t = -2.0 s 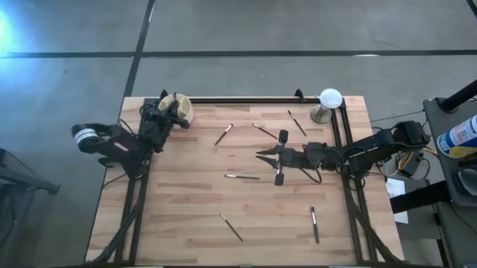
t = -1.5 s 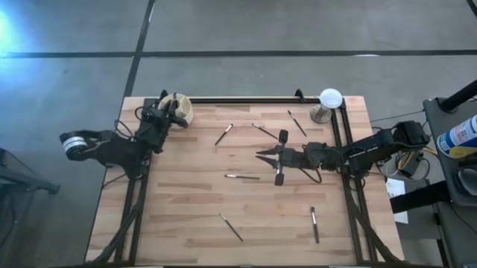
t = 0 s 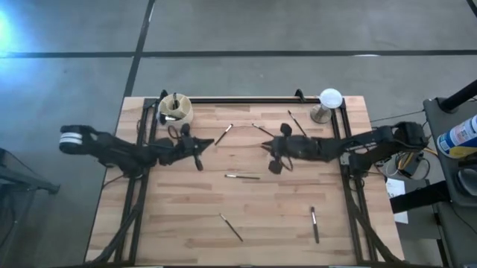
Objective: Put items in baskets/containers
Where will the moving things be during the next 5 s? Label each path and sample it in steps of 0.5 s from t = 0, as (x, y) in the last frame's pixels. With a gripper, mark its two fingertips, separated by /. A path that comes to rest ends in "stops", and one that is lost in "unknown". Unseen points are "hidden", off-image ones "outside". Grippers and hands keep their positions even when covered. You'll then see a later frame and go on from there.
thin makeup brush: (265, 131) (265, 131) (265, 131) (265, 131) (265, 131) (270, 130) (274, 133) (264, 148) (253, 157) (245, 164) (245, 163)
robot's left gripper: (214, 140)/(214, 140) (226, 147)/(226, 147) (228, 148)/(228, 148) (229, 148)/(229, 148) (229, 148)/(229, 148) (233, 149)/(233, 149) (233, 146)/(234, 149) (236, 146)/(237, 150) (243, 159)/(242, 164) stops
robot's right gripper: (261, 146)/(261, 144) (262, 126)/(263, 125) (256, 126)/(258, 122) (256, 127)/(258, 123) (258, 127)/(259, 126) (261, 127)/(261, 127) (265, 127)/(265, 127) (258, 142)/(258, 142) (250, 158)/(250, 157) (243, 160)/(243, 160) (243, 160)/(243, 159)

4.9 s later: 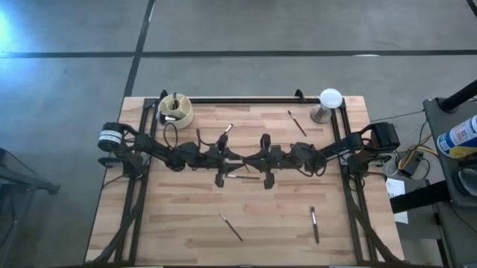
thin makeup brush: (245, 164) (244, 159) (210, 132) (179, 113) (170, 108) (169, 109) (170, 111) (170, 114) (169, 117) stops
robot's left gripper: (246, 159)/(245, 164) (245, 156)/(245, 156) (215, 128)/(215, 129) (177, 108)/(178, 108) (172, 105)/(172, 105) (172, 107)/(174, 107) (174, 109)/(175, 109) (173, 108)/(176, 108) (169, 105)/(174, 106) (172, 105)/(176, 107) (198, 134)/(200, 138)
robot's right gripper: (243, 160)/(243, 159) (243, 156)/(243, 155) (249, 155)/(249, 152) stops

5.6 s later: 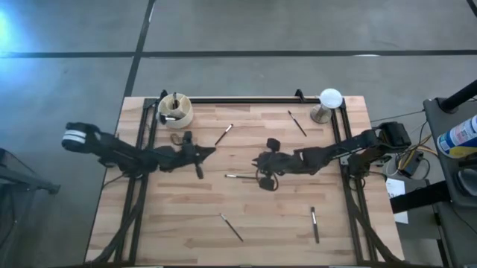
black and silver makeup brush: (224, 135) (224, 135) (224, 135) (223, 134) (222, 134) (225, 136) (228, 138) (230, 139) (230, 139) (230, 139) (230, 144)
robot's left gripper: (216, 149)/(216, 149) (228, 130)/(228, 130) (231, 124)/(234, 127) (229, 125)/(232, 128) (231, 125)/(231, 125) (225, 109)/(225, 109) (201, 115)/(201, 115) (209, 131)/(209, 131) (212, 135)/(212, 135) (212, 135)/(212, 135) (213, 138)/(213, 139)
robot's right gripper: (252, 164)/(253, 161) (262, 171)/(262, 168) (262, 174)/(263, 171) (262, 175)/(263, 173) (262, 175)/(263, 173) (263, 177)/(263, 175) (260, 178)/(260, 176) (254, 157)/(254, 155) (246, 144)/(249, 139) (239, 145)/(242, 140) (243, 145)/(243, 145)

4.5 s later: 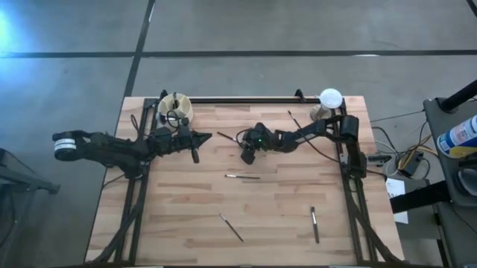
black and silver makeup brush: (230, 139) (230, 144) (228, 152) (228, 159) (229, 167) (229, 168) (229, 169) (229, 169) (229, 168) (229, 167) (229, 163)
robot's left gripper: (212, 135)/(212, 135) (213, 138)/(213, 139) (218, 145)/(219, 151) (234, 153)/(235, 159) (236, 157)/(237, 163) (233, 159)/(234, 165) (233, 160)/(234, 166) (233, 160)/(234, 166) (234, 159)/(235, 165) (234, 159)/(235, 165) (235, 164)/(235, 164)
robot's right gripper: (239, 145)/(242, 140) (243, 145)/(243, 145) (242, 153)/(242, 153) (241, 160)/(241, 160) (241, 161)/(241, 161) (243, 162)/(243, 160) (242, 166)/(242, 162) (241, 165)/(241, 164) stops

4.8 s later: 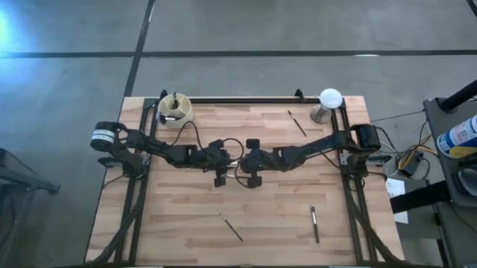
black and silver makeup brush: (229, 165) (229, 158) (224, 139) (219, 124) (229, 144) (239, 156) (241, 159) (242, 159) (243, 159) (242, 160) (241, 156)
robot's left gripper: (235, 163)/(235, 168) (235, 158)/(236, 158) (230, 138)/(231, 138) (217, 114)/(217, 114) (231, 149)/(231, 150) (242, 155)/(242, 156) (244, 158)/(244, 159) (244, 159)/(244, 160) (248, 157)/(248, 162) (248, 159)/(248, 165) (248, 158)/(248, 159)
robot's right gripper: (239, 163)/(239, 163) (240, 158)/(241, 157) (250, 153)/(251, 149) (255, 149)/(255, 149) (247, 151)/(247, 149) (248, 160)/(248, 153) (245, 161)/(245, 155) stops

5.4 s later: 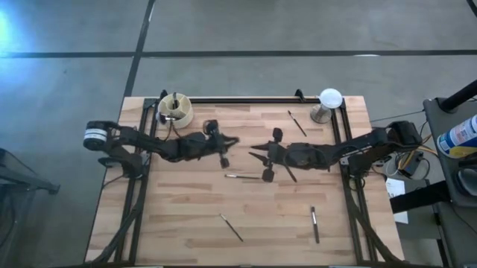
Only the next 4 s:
black and silver makeup brush: (236, 141) (199, 108) (185, 95) (185, 98) (185, 102) stops
robot's left gripper: (240, 140)/(240, 140) (193, 100)/(193, 100) (187, 89)/(187, 89) (186, 91)/(187, 92) (183, 90)/(186, 91) (206, 113)/(206, 113) (220, 144)/(220, 144) stops
robot's right gripper: (249, 152)/(250, 148) (252, 152)/(253, 148) (252, 152)/(253, 149) (252, 152)/(253, 149) (252, 152)/(253, 149) (250, 156)/(250, 155) (263, 158)/(263, 158) (251, 173)/(251, 172) (253, 179)/(253, 176)

